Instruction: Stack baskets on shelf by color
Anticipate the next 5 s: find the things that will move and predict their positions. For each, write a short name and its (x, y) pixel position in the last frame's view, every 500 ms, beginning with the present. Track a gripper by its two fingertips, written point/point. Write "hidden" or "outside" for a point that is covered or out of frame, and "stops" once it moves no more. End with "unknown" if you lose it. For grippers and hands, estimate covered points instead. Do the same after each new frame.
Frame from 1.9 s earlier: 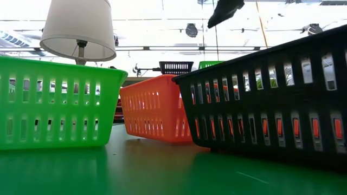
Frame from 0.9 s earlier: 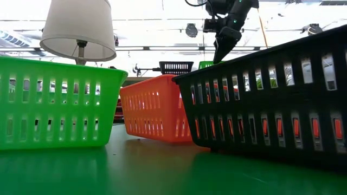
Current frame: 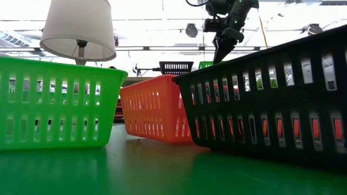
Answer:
red plastic basket: (176, 109) (176, 109) (176, 109) (176, 109) (176, 109) (176, 109) (176, 109) (176, 109) (178, 109) (182, 109) (185, 108)
robot's left gripper: outside outside outside outside outside outside outside (162, 1)/outside (191, 25)/(182, 9) (158, 54)/(135, 52) (158, 85)/(142, 91)
robot's right gripper: (215, 63)/(215, 63) (217, 64)/(216, 64) (217, 64)/(216, 64) (217, 64)/(216, 64) (217, 64)/(216, 64) (217, 56)/(215, 56) (225, 25)/(223, 28) (246, 2)/(239, 9) outside outside outside

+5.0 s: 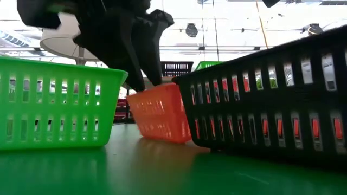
red plastic basket: (185, 108) (188, 109) (183, 108) (171, 100) (162, 61) (152, 23) (144, 15) (140, 32) (136, 59) (137, 66) (138, 66)
green plastic basket: (54, 103) (44, 102) stops
robot's left gripper: (158, 85)/(142, 91) (160, 92)/(144, 98) (161, 98)/(153, 101) (163, 90)/(161, 91) (156, 46)/(156, 47) (141, 9)/(141, 9) outside (139, 20)/(139, 20) (136, 50)/(135, 51) (137, 58)/(137, 59) (139, 59)/(139, 59)
robot's right gripper: outside outside outside outside outside outside stops

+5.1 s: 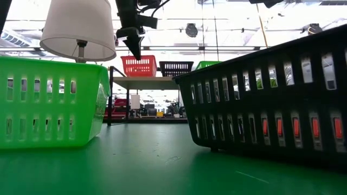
red plastic basket: (305, 119) (305, 119) (305, 119) (305, 119) (305, 119) (305, 119) (305, 119) (305, 119) (295, 103) (255, 53) (210, 33)
robot's left gripper: (139, 59)/(139, 59) (139, 60)/(139, 60) (139, 60)/(139, 60) (138, 64)/(137, 65) (140, 42)/(139, 44) (138, 1)/outside (140, 3)/outside (140, 21)/(137, 18) (157, 1)/outside outside outside
robot's right gripper: outside/(251, 1) outside/(251, 1) outside/(251, 1) outside/(251, 1) outside/(252, 0) outside/(307, 8) outside/(342, 61) outside outside (294, 26)/(292, 26) outside

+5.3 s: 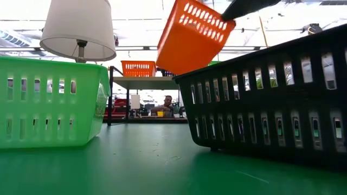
red plastic basket: (195, 37) (187, 42) (187, 46) (190, 51) (185, 38) (167, 16) (152, 10) (147, 34) (143, 50) (142, 55) (142, 62)
robot's left gripper: outside (180, 6)/outside (180, 19)/(181, 14) (178, 25)/(177, 24) (174, 19)/(174, 19) outside outside (139, 23)/(139, 23) (134, 39)/(134, 39) (134, 44)/(134, 44) (135, 55)/(134, 55)
robot's right gripper: (224, 19)/(224, 19) (211, 28)/(211, 29) (210, 28)/(210, 29) (209, 26)/(209, 27) outside outside outside (248, 0)/(243, 0) (237, 20)/(235, 19) stops

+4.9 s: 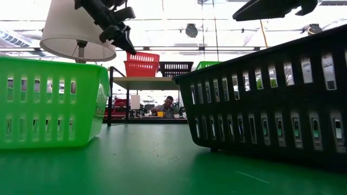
red plastic basket: (143, 62) (139, 65) stops
black plastic basket: (275, 102) (275, 102) (275, 102) (275, 102) (275, 102) (275, 102) (275, 102) (275, 102) (275, 102) (288, 79) (271, 66)
robot's left gripper: (136, 54)/(135, 54) (130, 59)/(129, 59) (131, 57)/(130, 58) (133, 42)/(132, 42) (136, 24)/(134, 21) (133, 33)/(130, 30) stops
robot's right gripper: (237, 18)/(234, 17) (236, 17)/(234, 17) (236, 17)/(234, 16) (238, 15)/(234, 15) (249, 3)/(241, 9) outside/(293, 11) outside/(346, 40) outside outside outside outside

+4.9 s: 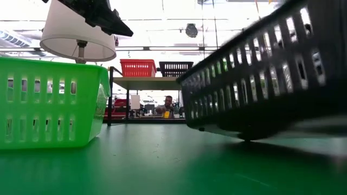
black plastic basket: (279, 74) (240, 37) (215, 23) (190, 8) (182, 21) (178, 44) (178, 51) (180, 53) (182, 55) (180, 61) (179, 66)
robot's right gripper: outside outside outside outside (187, 10)/(187, 10) (180, 43)/(180, 43) (184, 47)/(184, 47) (188, 51)/(188, 51) (187, 51)/(187, 50) (184, 56)/(184, 56) (184, 53)/(184, 53)

